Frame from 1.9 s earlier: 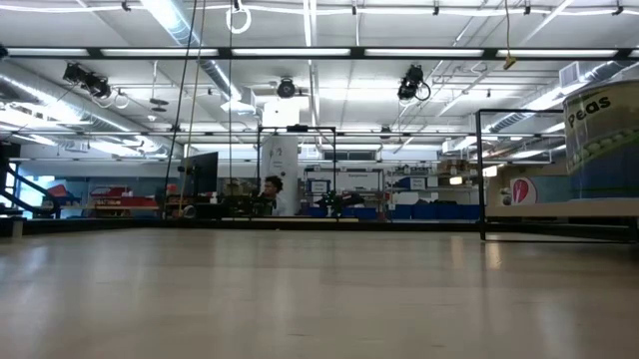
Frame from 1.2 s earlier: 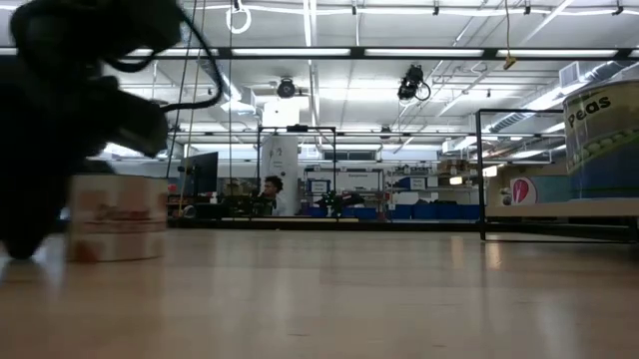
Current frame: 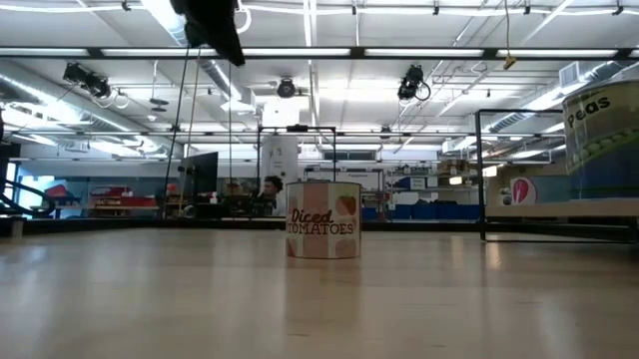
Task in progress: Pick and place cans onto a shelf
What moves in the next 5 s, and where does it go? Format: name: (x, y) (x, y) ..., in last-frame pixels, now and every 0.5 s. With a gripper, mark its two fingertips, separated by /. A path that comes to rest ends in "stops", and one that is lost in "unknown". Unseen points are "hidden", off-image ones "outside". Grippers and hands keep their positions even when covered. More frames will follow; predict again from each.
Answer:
diced tomatoes can: (323, 219) (323, 219) (323, 219) (312, 219) (318, 219) (312, 219) (314, 219) (331, 217) (386, 156) (484, 2) hidden
robot's left gripper: (241, 66)/(241, 66) (204, 54)/(204, 54) (129, 68)/(129, 67) (134, 67)/(134, 67) (134, 67)/(135, 67) (141, 67)/(141, 67) (149, 66)/(149, 66) (153, 65)/(153, 65) (160, 64)/(160, 64) (167, 61)/(167, 61) (189, 53)/(189, 52)
robot's right gripper: outside (354, 9)/(311, 55) (363, 165)/(286, 169) (355, 202)/(278, 197) (353, 205)/(286, 204) (255, 150)/(301, 181) (276, 180)/(333, 196) (292, 209)/(349, 223) (322, 162)/(381, 182) outside outside

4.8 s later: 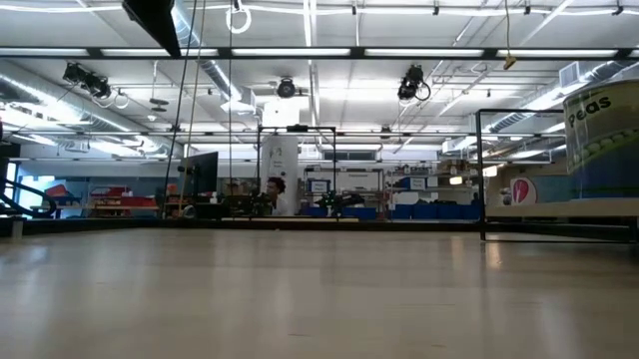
robot's left gripper: (178, 58)/(178, 57) (202, 46)/(202, 45) (214, 37)/(215, 37) (217, 36)/(217, 35) (217, 36)/(217, 35) (217, 36)/(217, 35) (217, 36)/(217, 35) (217, 36)/(217, 35) (217, 36)/(217, 35) outside outside

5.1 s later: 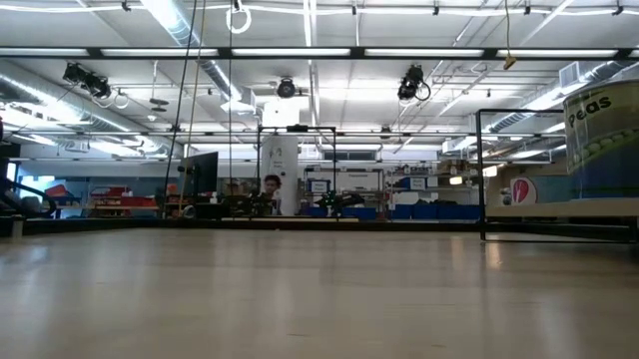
robot's left gripper: outside outside (276, 9)/(276, 8) (245, 41)/(245, 40) (208, 40)/(208, 40) (211, 62)/(210, 62) (205, 33)/(205, 33) (194, 69)/(194, 68) (176, 71)/(175, 70) (162, 82)/(162, 81) (162, 81)/(162, 81)
robot's right gripper: outside outside outside outside outside outside outside outside/(518, 1) (515, 20)/(512, 22) (509, 63)/(506, 65) (510, 50)/(507, 52)

